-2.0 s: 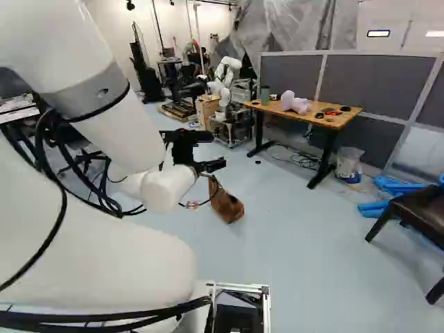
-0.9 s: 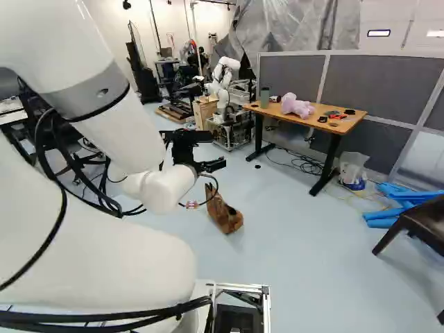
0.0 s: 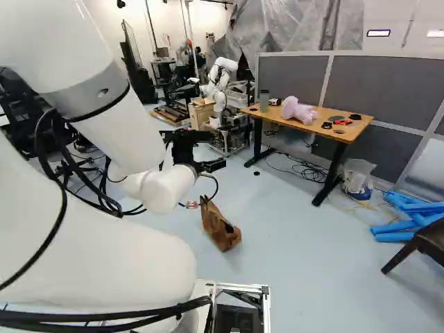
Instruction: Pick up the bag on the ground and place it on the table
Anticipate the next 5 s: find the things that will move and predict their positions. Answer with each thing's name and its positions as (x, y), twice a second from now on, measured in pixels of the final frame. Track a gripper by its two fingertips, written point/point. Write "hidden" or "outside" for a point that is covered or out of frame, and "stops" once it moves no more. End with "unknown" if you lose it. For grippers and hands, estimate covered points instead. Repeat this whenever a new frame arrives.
robot's right gripper: (188, 160)/(219, 160) (189, 159)/(219, 159) (191, 159)/(220, 159) (192, 172)/(219, 172) (192, 188)/(219, 188) (193, 201)/(219, 201) (194, 205)/(220, 205) (196, 210)/(221, 210) stops

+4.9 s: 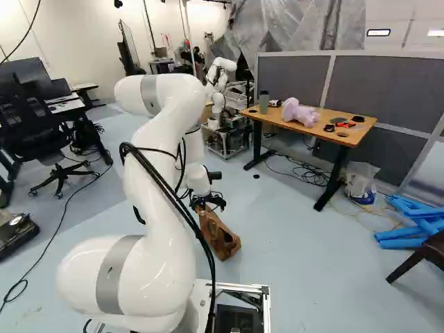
robot's right gripper: (198, 213)/(220, 212) (198, 214)/(220, 213) (199, 221)/(220, 214) (201, 227)/(220, 215) (202, 231)/(220, 218) (203, 234)/(220, 222) (204, 238)/(220, 225) (208, 236)/(218, 229) (212, 232)/(213, 232) (212, 229)/(213, 229) (211, 226)/(212, 225)

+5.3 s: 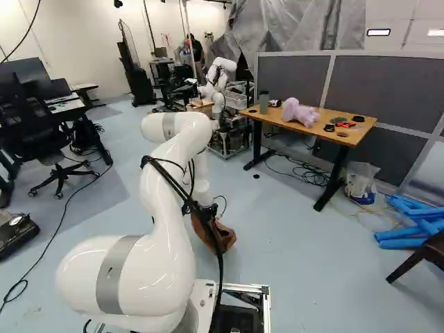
brown paper bag: (212, 231) (211, 227) (211, 223) (211, 218) (210, 213) (211, 210) (213, 206) (214, 201) (215, 196) (217, 191) (217, 187)
robot's right gripper: (211, 224)/(212, 223) (210, 220)/(211, 219) (210, 216)/(210, 216) (209, 211)/(210, 211) (210, 207)/(211, 206) (211, 203)/(212, 203) (212, 199)/(213, 199) (214, 195)/(214, 194) (215, 190)/(216, 189) (216, 185)/(217, 185) (217, 181)/(218, 181)

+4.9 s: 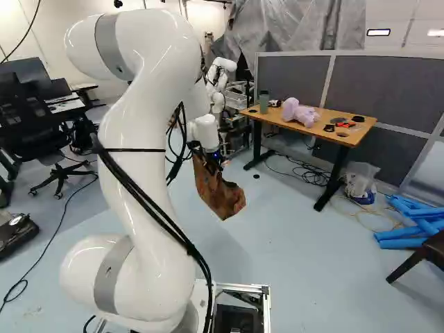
brown paper bag: (217, 188) (218, 185) (218, 181) (218, 178) (218, 174) (217, 171) (217, 167) (216, 159) (216, 152) (216, 143) (215, 135)
robot's right gripper: (217, 182)/(217, 181) (217, 178)/(218, 178) (217, 175)/(218, 175) (217, 172)/(217, 171) (216, 168)/(217, 168) (215, 165)/(216, 165) (214, 161)/(215, 161) (214, 154)/(215, 154) (213, 146)/(214, 146) (212, 138)/(214, 138) (212, 130)/(213, 129)

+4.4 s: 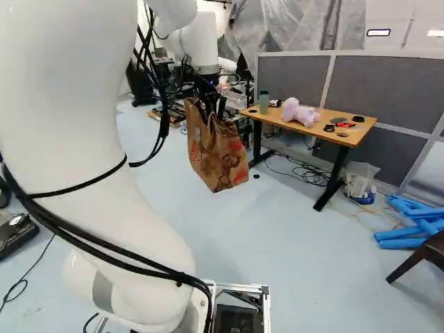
brown paper bag: (216, 145) (215, 137) (214, 128) (214, 119) (213, 110) (213, 106) stops
robot's right gripper: (213, 140)/(214, 139) (212, 131)/(213, 131) (211, 122)/(212, 122) (209, 113)/(211, 113) (208, 103)/(209, 103) (208, 98)/(209, 98) stops

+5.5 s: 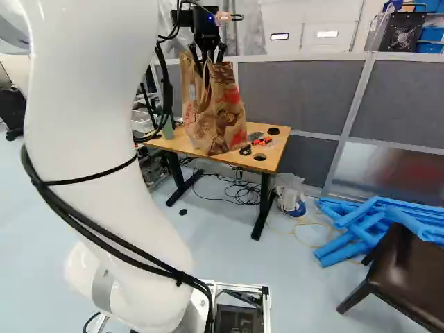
brown paper bag: (213, 105) (213, 105) (213, 105) (213, 105) (214, 105) (213, 105) (213, 105) (213, 104) (214, 103) (215, 105) (216, 114)
robot's right gripper: (208, 98)/(209, 98) (208, 98)/(209, 98) (208, 98)/(209, 98) (208, 98)/(209, 98) (208, 98)/(209, 98) (208, 98)/(209, 98) (208, 98)/(209, 98) (208, 98)/(210, 98) (209, 97)/(210, 97) (210, 100)/(211, 100) (211, 109)/(212, 109)

